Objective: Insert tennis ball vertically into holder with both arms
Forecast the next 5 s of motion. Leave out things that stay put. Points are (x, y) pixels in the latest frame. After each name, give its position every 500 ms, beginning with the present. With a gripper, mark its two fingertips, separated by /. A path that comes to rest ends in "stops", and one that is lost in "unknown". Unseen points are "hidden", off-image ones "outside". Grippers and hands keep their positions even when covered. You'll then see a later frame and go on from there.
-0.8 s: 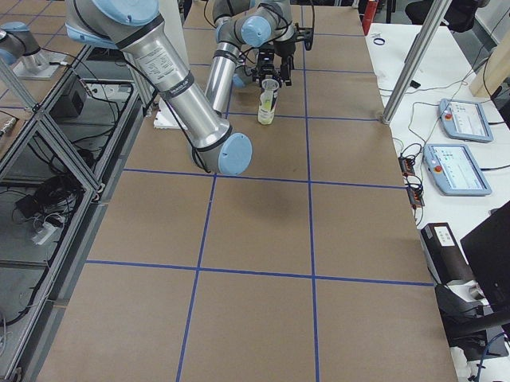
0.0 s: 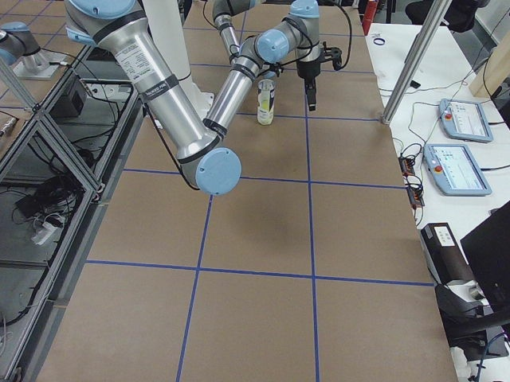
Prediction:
robot's left gripper: (278, 76)/(258, 75) (288, 55)/(268, 53) (309, 45)/(291, 44) (317, 38)/(301, 38) (329, 24)/(316, 25) (337, 8)/(327, 9) (328, 10)/(322, 11) (326, 9)/(321, 10) (326, 11)/(322, 11) (322, 7)/(320, 7) (326, 2)/(323, 6)
robot's right gripper: (311, 96)/(312, 111) (322, 126)/(327, 141) (322, 179)/(329, 200) (305, 231)/(312, 258) (298, 238)/(304, 265) stops

